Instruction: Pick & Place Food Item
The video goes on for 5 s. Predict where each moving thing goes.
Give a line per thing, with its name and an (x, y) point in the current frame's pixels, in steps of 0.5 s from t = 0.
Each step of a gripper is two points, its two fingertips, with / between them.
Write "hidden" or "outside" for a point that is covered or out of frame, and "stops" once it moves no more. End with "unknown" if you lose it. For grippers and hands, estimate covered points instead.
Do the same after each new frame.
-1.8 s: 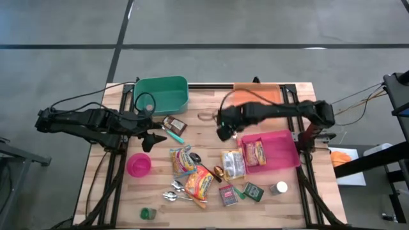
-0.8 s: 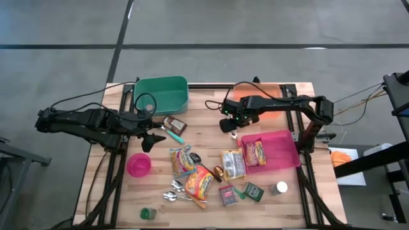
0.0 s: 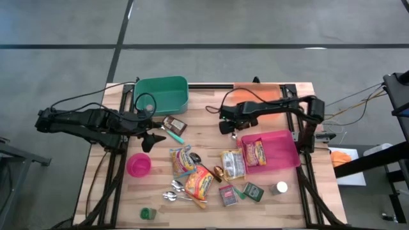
orange-handled spoon: (238, 142) (238, 142) (238, 142) (238, 142) (238, 142) (238, 142) (238, 141) (237, 139) (237, 138) (235, 132) (237, 120)
robot's right gripper: (232, 130)/(238, 128) (232, 128)/(236, 126) (232, 127)/(234, 126) (231, 129)/(237, 126) (234, 127)/(239, 125) (235, 127)/(238, 126) (233, 128)/(236, 127) (235, 129)/(237, 128) (235, 129)/(235, 129) (227, 123)/(227, 123) (231, 111)/(231, 111)

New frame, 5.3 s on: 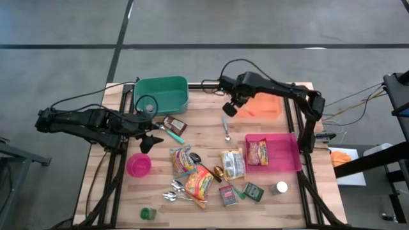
orange-handled spoon: (246, 110) (258, 95) (264, 88) (262, 95) (256, 102) (251, 108) (248, 112) (247, 117) (247, 119) stops
orange plastic bin: (258, 100) (258, 100) (258, 100) (258, 100) (258, 101) (258, 102) (258, 104) (257, 108) (256, 110) (256, 113) (256, 115)
robot's right gripper: (238, 102)/(238, 102) (251, 89)/(251, 89) (259, 84)/(259, 84) (258, 93)/(258, 93) (252, 102)/(252, 102) (250, 108)/(250, 108) (247, 113)/(247, 113) (245, 119)/(245, 119) (246, 121)/(246, 121) (246, 124)/(246, 124) (246, 126)/(246, 126)

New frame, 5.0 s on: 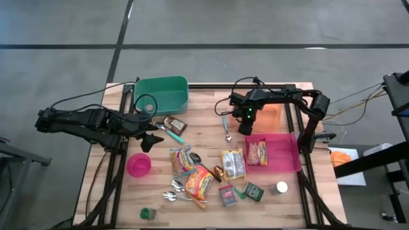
robot's right gripper: (245, 126)/(245, 126) (244, 126)/(244, 125) (244, 127)/(247, 121) (242, 128)/(247, 122) (231, 146)/(235, 139) (225, 149)/(231, 144) (223, 155)/(228, 148) (223, 157)/(228, 150) (222, 158)/(225, 154) (223, 156)/(223, 156) (222, 151)/(222, 151)

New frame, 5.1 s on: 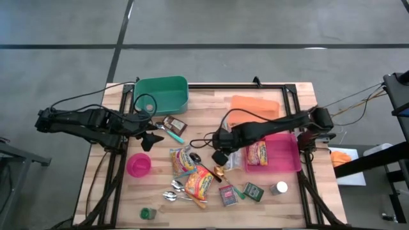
yellow and white ramen packet: (231, 155) (233, 137) (238, 135) (257, 141) (266, 148) (265, 154) (263, 158) stops
robot's right gripper: (222, 149)/(222, 149) (227, 139)/(227, 139) (238, 133)/(238, 133) (259, 135)/(259, 135) (270, 145)/(270, 145) (267, 154)/(267, 154) (257, 152)/(257, 152) (257, 147)/(257, 146) (246, 160)/(250, 152) (249, 178)/(254, 166) (253, 186)/(259, 173)

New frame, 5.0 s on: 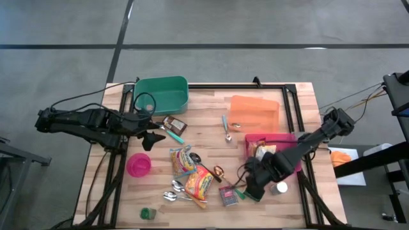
green spice tin: (253, 192) hidden hidden hidden hidden hidden (233, 153) (223, 136) (215, 125) (208, 121) (203, 121)
robot's left gripper: (160, 127)/(166, 137) (160, 127)/(166, 137) (160, 127)/(166, 137) (160, 127)/(165, 137) (160, 127)/(165, 137) (162, 126)/(167, 136) (165, 119)/(170, 129) (168, 115)/(176, 123) (183, 117)/(191, 129) (195, 125)/(202, 138) (195, 120)/(204, 132)
robot's right gripper: (253, 186)/(259, 173) (247, 198)/(251, 184) (247, 197)/(251, 183) (247, 196)/(250, 185) (246, 196)/(250, 186) (236, 185)/(242, 176) (226, 158)/(235, 151) (218, 132)/(227, 130) (209, 115)/(217, 116) (204, 113)/(211, 114) (200, 114)/(206, 114)

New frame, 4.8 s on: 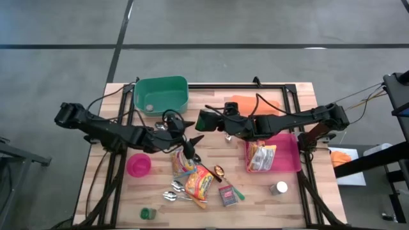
green spice tin: (204, 121) (201, 119) (200, 117) (199, 114) (197, 114) (190, 113) (177, 110) (167, 108) (163, 103) (160, 99) (156, 96)
robot's left gripper: (196, 123)/(204, 136) (196, 118)/(205, 131) (195, 116)/(203, 125) (197, 118)/(200, 122) (195, 118)/(198, 123) (187, 119)/(189, 123) (169, 116)/(172, 121) (158, 113)/(161, 117) (155, 108)/(158, 111) (160, 106)/(164, 108) (159, 101)/(163, 103)
robot's right gripper: (201, 114)/(208, 115) (199, 112)/(205, 113) (198, 111)/(204, 112) (198, 110)/(204, 111) (196, 110)/(203, 111) (195, 108)/(203, 107) (196, 109)/(206, 101) stops

